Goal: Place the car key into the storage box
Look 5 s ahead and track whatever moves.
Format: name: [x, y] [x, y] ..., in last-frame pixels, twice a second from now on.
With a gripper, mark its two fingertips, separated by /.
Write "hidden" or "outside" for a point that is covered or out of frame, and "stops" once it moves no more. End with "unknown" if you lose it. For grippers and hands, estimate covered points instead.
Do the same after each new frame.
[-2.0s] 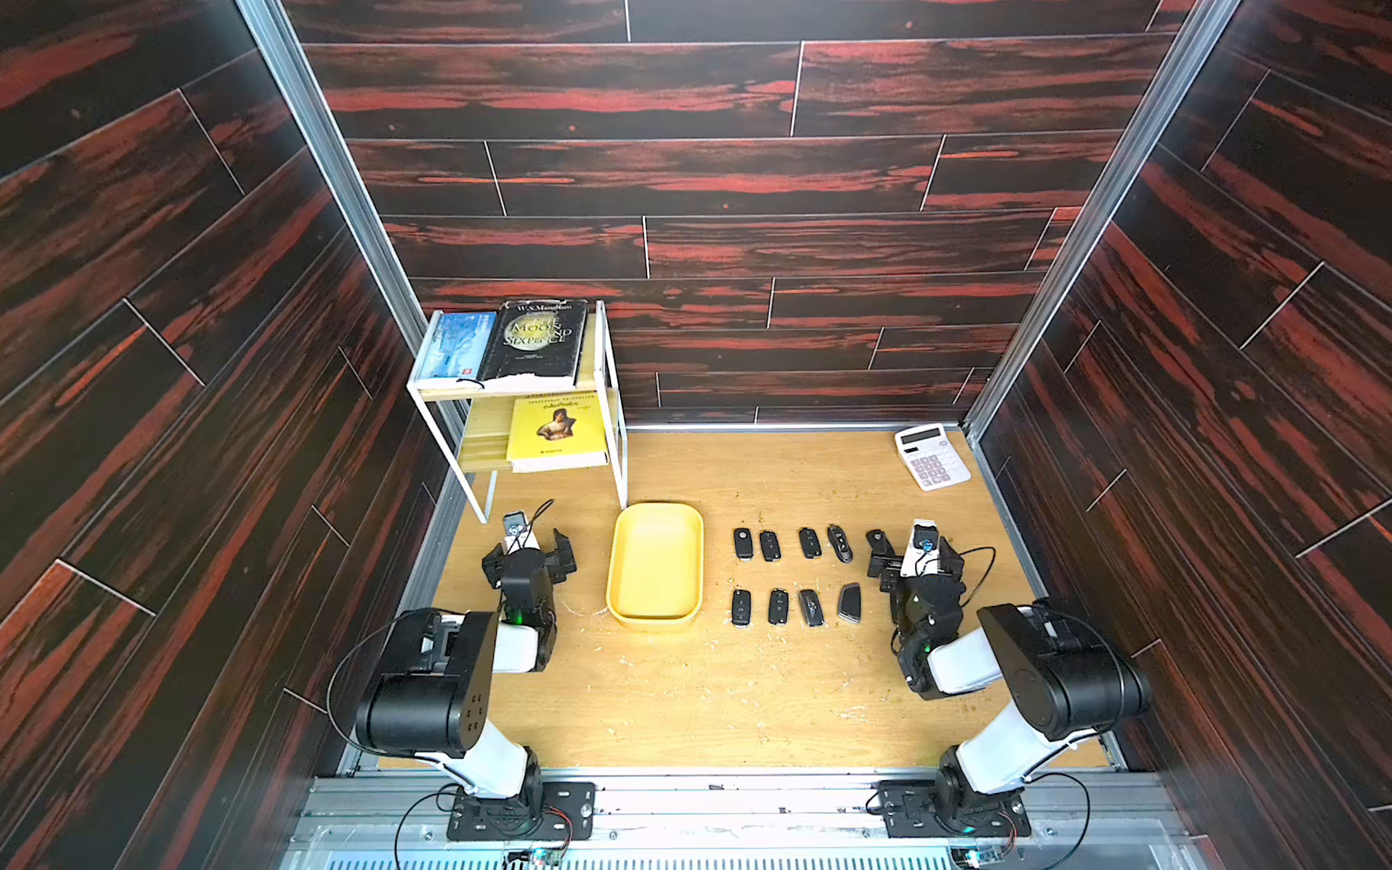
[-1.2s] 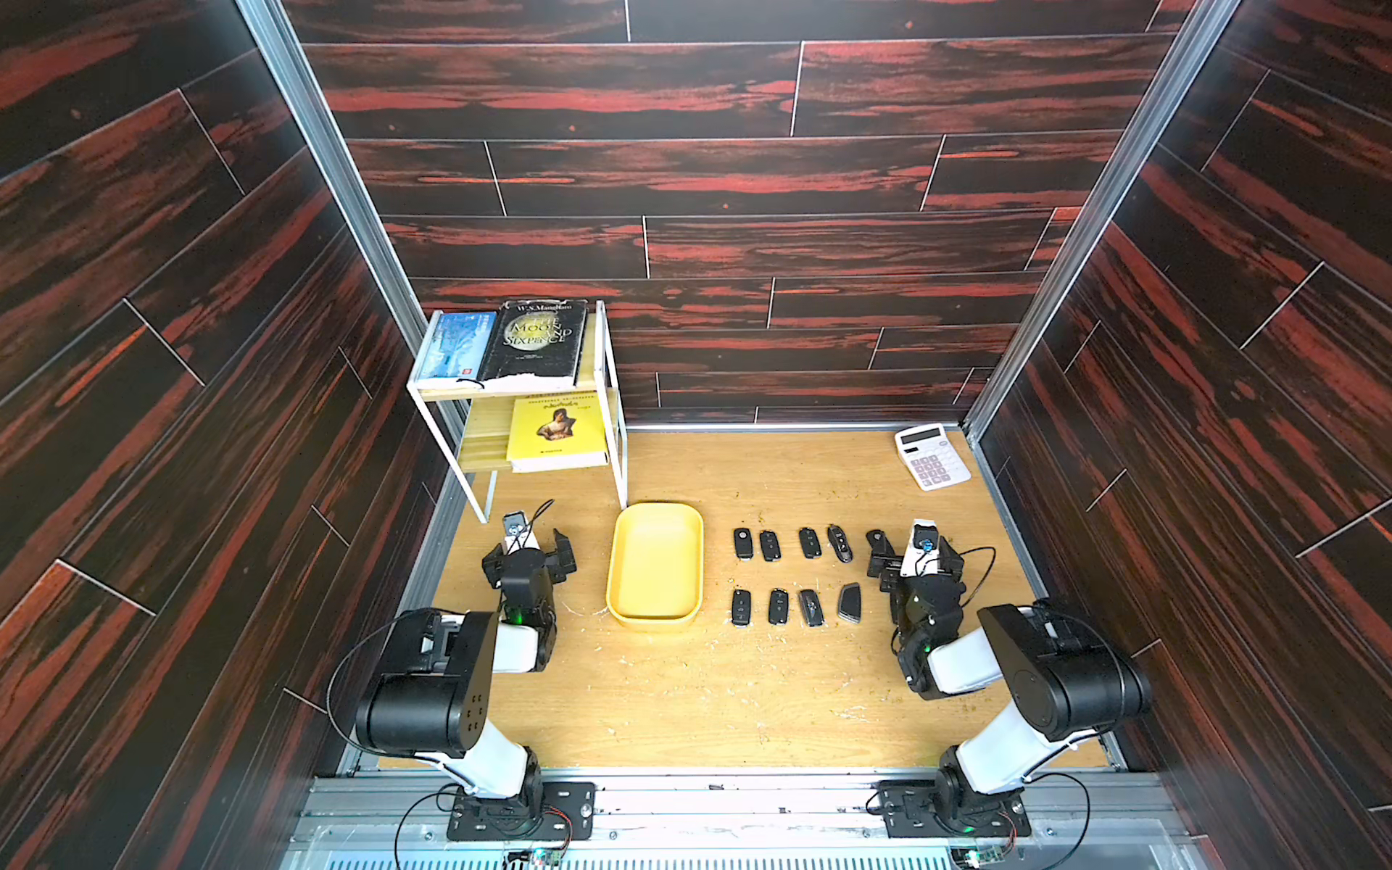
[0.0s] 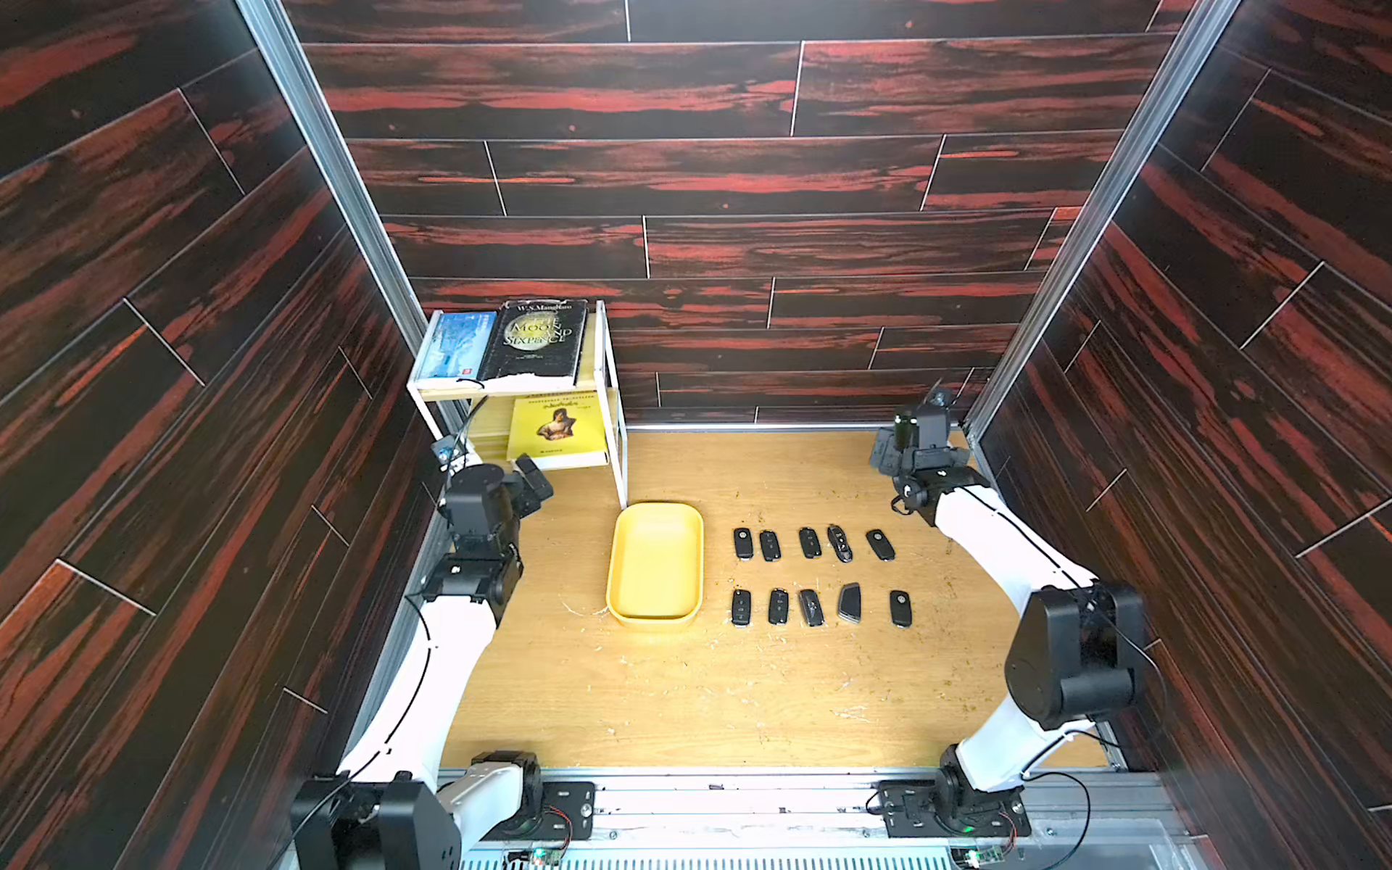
black car key: [879, 544] [879, 544] [879, 544] [879, 544] [879, 544] [879, 544] [879, 544] [879, 544] [879, 542] [869, 527] [801, 506]
robot's left gripper: [472, 488]/[526, 459] [540, 505]/[590, 486] [606, 533]/[654, 522] [612, 535]/[660, 525] [614, 537]/[662, 527] [615, 533]/[663, 523] [615, 533]/[663, 523] [616, 532]/[664, 522] [616, 531]/[664, 522] [614, 531]/[662, 521] [574, 543]/[628, 531]
robot's right gripper: [891, 442]/[947, 456] [874, 496]/[929, 504] [870, 546]/[917, 551] [864, 549]/[910, 555] [861, 536]/[909, 540] [868, 559]/[914, 564] [862, 554]/[903, 559] [869, 551]/[894, 554] [873, 552]/[890, 554] [873, 534]/[891, 535] [797, 515]/[815, 512]

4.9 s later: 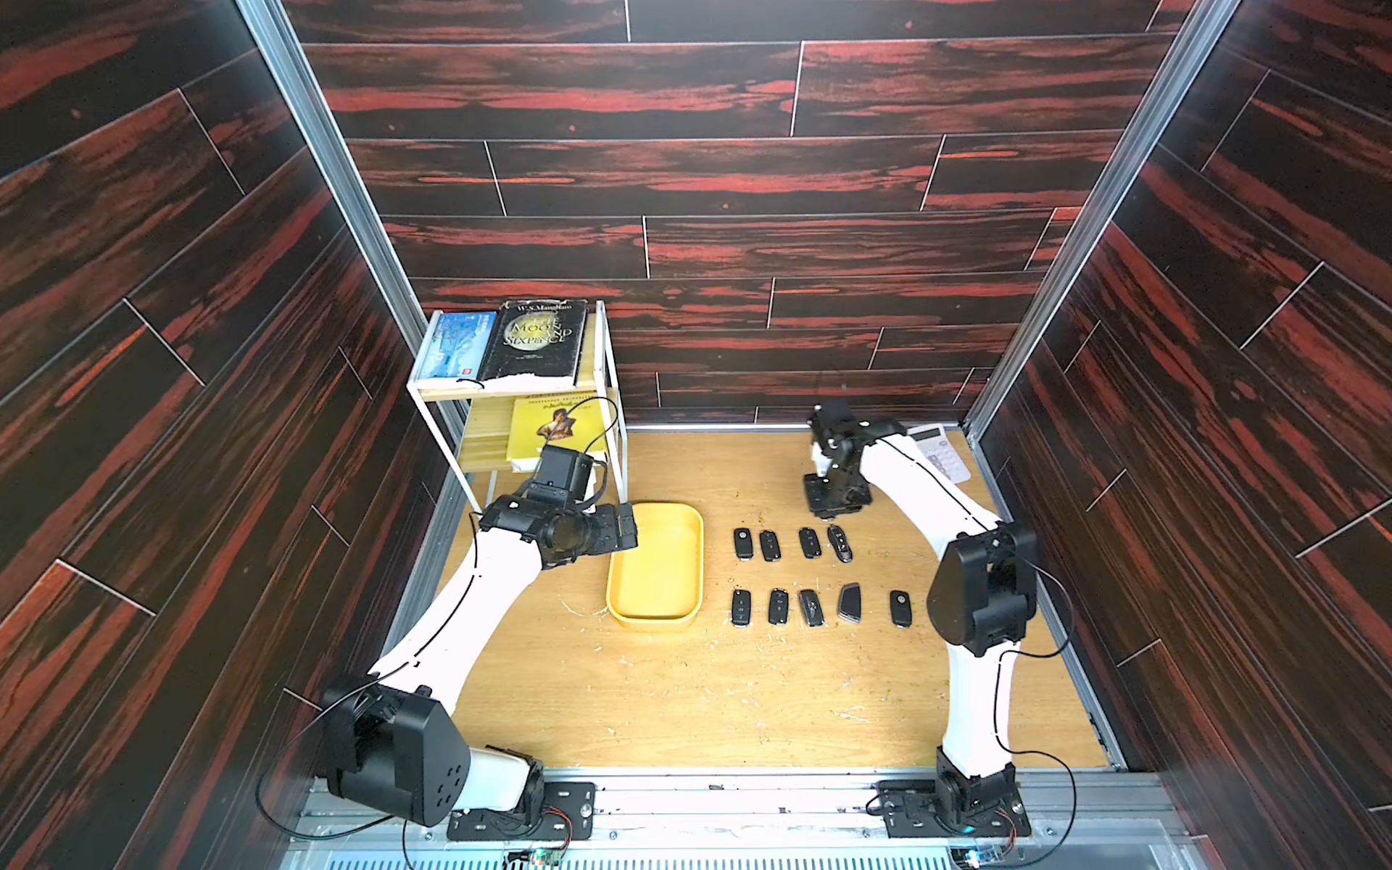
black car key: [820, 505] [726, 513] [689, 524] [670, 548] [668, 561] [668, 561] [666, 576] stops
robot's left gripper: [580, 541]/[634, 531] [550, 574]/[592, 542] [594, 575]/[623, 540] [595, 585]/[625, 549] [598, 583]/[628, 548] [605, 582]/[626, 558] [606, 581]/[628, 557] [612, 575]/[635, 553] [614, 580]/[642, 557] [580, 544]/[624, 518] [607, 537]/[651, 514]
robot's right gripper: [817, 513]/[835, 511] [722, 520]/[739, 514] [684, 533]/[701, 527] [664, 559]/[680, 553] [663, 573]/[679, 567] [661, 572]/[678, 565] [657, 574]/[683, 563] [680, 526]/[709, 515] [737, 531]/[768, 521] [803, 542]/[836, 539] [854, 575]/[889, 577]

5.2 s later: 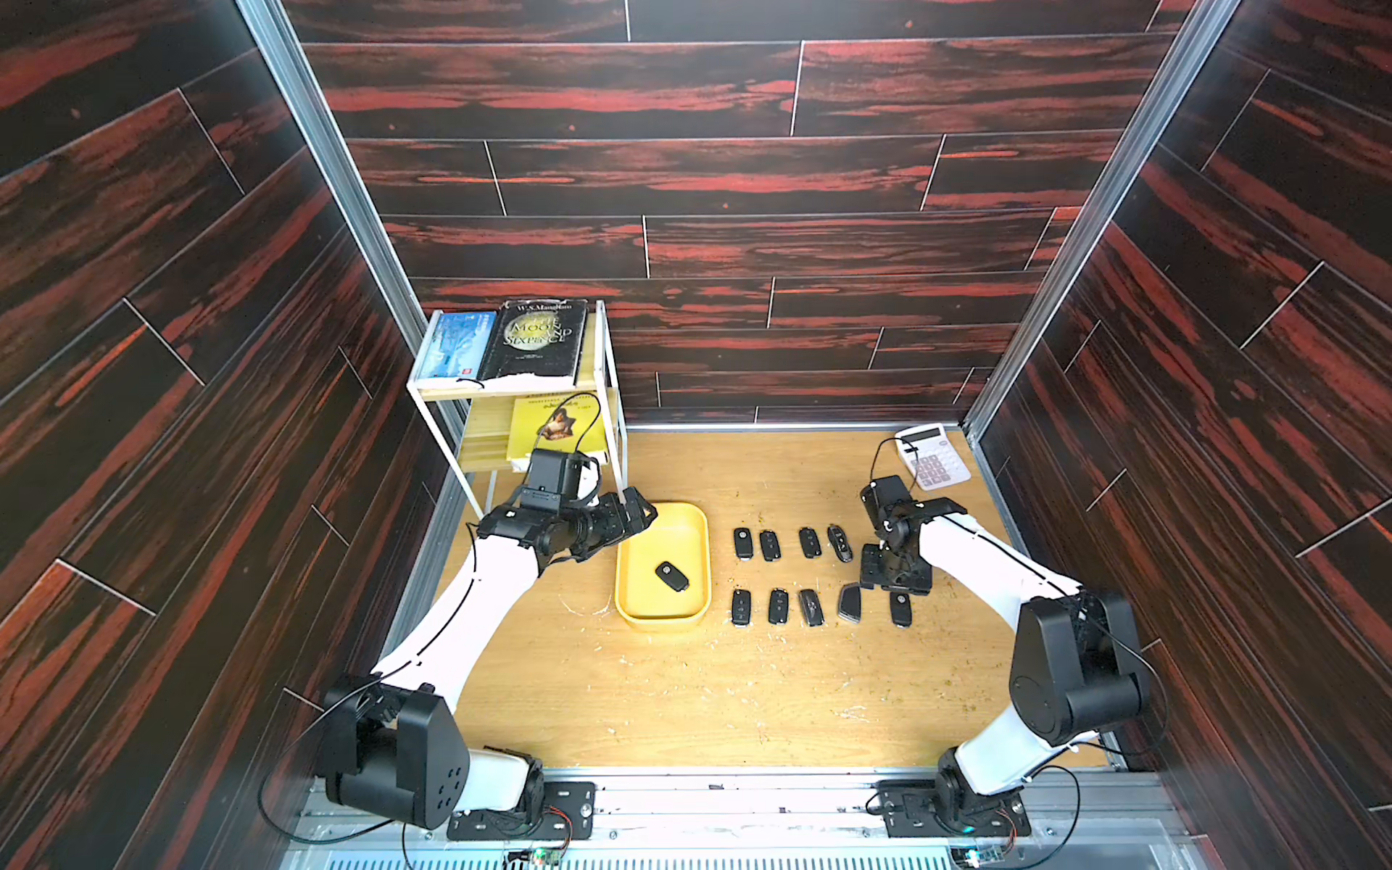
black car key with silver logo: [900, 607] [900, 607] [900, 607] [900, 607] [898, 607] [893, 584] [850, 536] [778, 513] [741, 513] stops
robot's left gripper: [612, 536]/[656, 513] [617, 532]/[660, 511] [618, 532]/[661, 512] [619, 530]/[662, 510] [616, 530]/[660, 510] [632, 529]/[670, 510] [661, 527]/[696, 513] [693, 543]/[727, 552] [680, 538]/[719, 573] [664, 480]/[716, 522] [689, 538]/[721, 593]
robot's right gripper: [871, 584]/[905, 588] [888, 609]/[922, 616] [888, 607]/[920, 615] [884, 608]/[912, 615] [885, 608]/[904, 614] [883, 595]/[903, 601] [845, 529]/[861, 536] [764, 508]/[776, 514] [728, 512]/[734, 519] [720, 519]/[724, 526] [732, 513]/[731, 519]

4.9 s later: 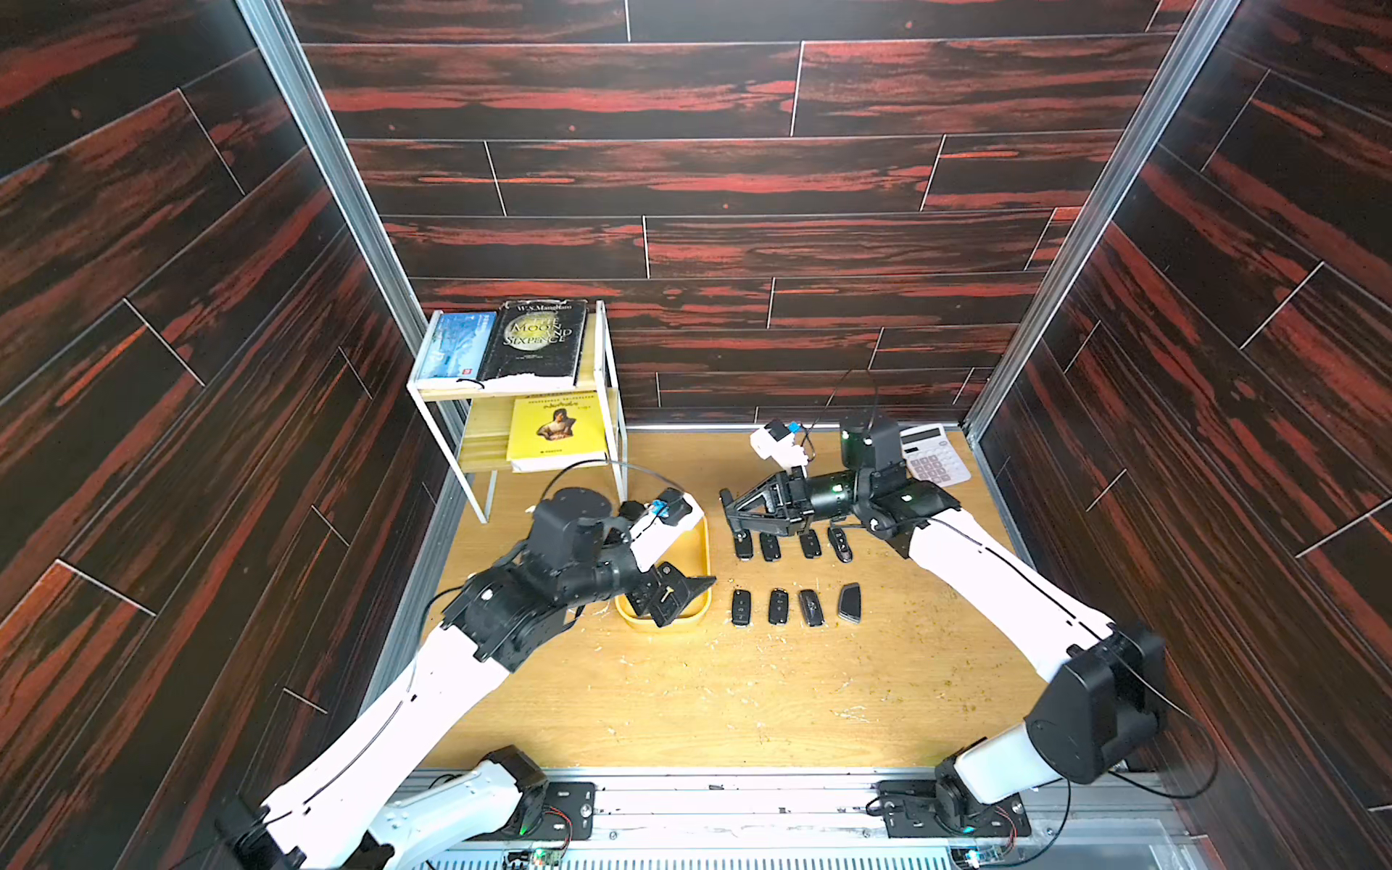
black car key with silver logo: [731, 511] [739, 526] [729, 542] [722, 551] [719, 555] [716, 555] [714, 555] [709, 554] [691, 552] [682, 553] [671, 558]
robot's left gripper: [676, 524]/[713, 580] [690, 536]/[719, 598] [709, 533]/[731, 599] [708, 529]/[731, 596] [706, 519]/[731, 583] [710, 526]/[731, 578] [709, 529]/[729, 580] [705, 524]/[728, 574] [675, 511]/[704, 546] [671, 527]/[701, 540] [648, 544]/[683, 554]
robot's right gripper: [726, 513]/[727, 520] [737, 531]/[736, 538] [724, 548]/[722, 555] [715, 552]/[713, 559] [712, 553]/[710, 560] [711, 552]/[709, 558] [710, 554]/[709, 560] [711, 551]/[707, 569] [717, 523]/[718, 547] [736, 521]/[738, 546] [762, 518]/[762, 541]

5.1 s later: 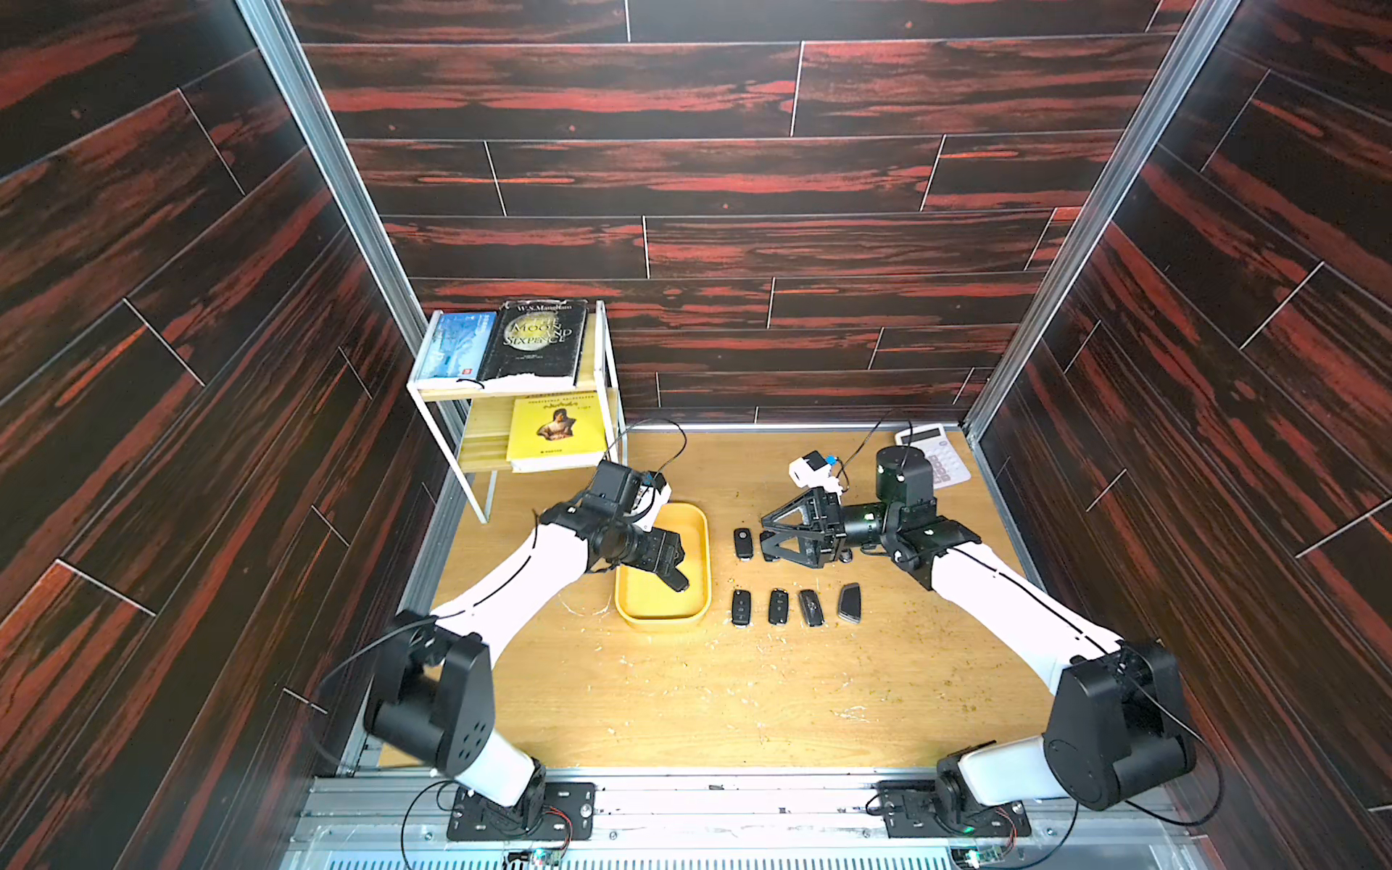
robot's left gripper: [646, 547]/[682, 557] [646, 542]/[681, 554] [651, 540]/[685, 552] [657, 539]/[690, 550] [659, 543]/[692, 554] [660, 543]/[693, 554] [657, 537]/[700, 551] [628, 492]/[683, 494] [708, 495]/[736, 476] [743, 501]/[763, 475] [735, 522]/[765, 491]
robot's right gripper: [763, 523]/[763, 547] [766, 524]/[765, 547] [770, 528]/[768, 550] [771, 529]/[770, 552] [774, 533]/[773, 556] [774, 536]/[774, 559] [775, 535]/[776, 558] [778, 511]/[787, 534] [822, 524]/[869, 538] [832, 547]/[880, 555] [831, 542]/[868, 547]

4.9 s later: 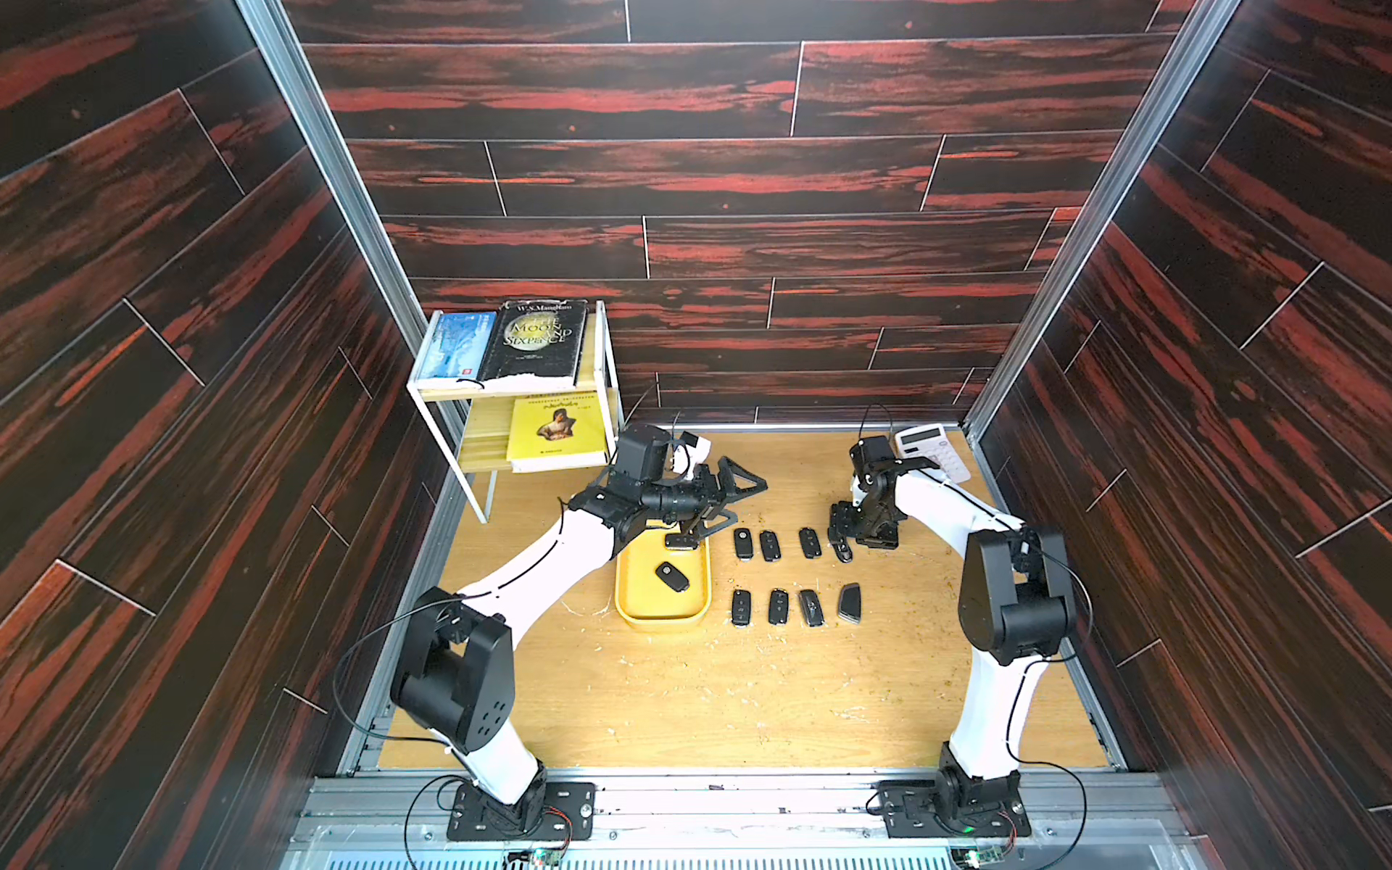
black car key with silver buttons: [840, 542] [840, 542] [842, 544] [840, 542] [838, 536] [826, 511] [786, 506] [737, 533] [726, 547] stops
robot's left gripper: [738, 516]/[766, 486] [734, 528]/[764, 498] [730, 534]/[762, 505] [730, 533]/[762, 505] [729, 531]/[762, 504] [710, 518]/[751, 515] [699, 529]/[738, 575] [713, 535]/[740, 597] [699, 512]/[729, 572] [706, 514]/[734, 575] [710, 519]/[733, 575]
robot's right gripper: [832, 539]/[869, 545] [830, 550]/[865, 554] [834, 544]/[859, 545] [833, 551]/[850, 552] [833, 549]/[848, 550] [819, 508]/[834, 511] [775, 516]/[784, 519] [731, 541]/[737, 544] [720, 550]/[725, 553] [715, 555]/[720, 558] [712, 559]/[717, 562]

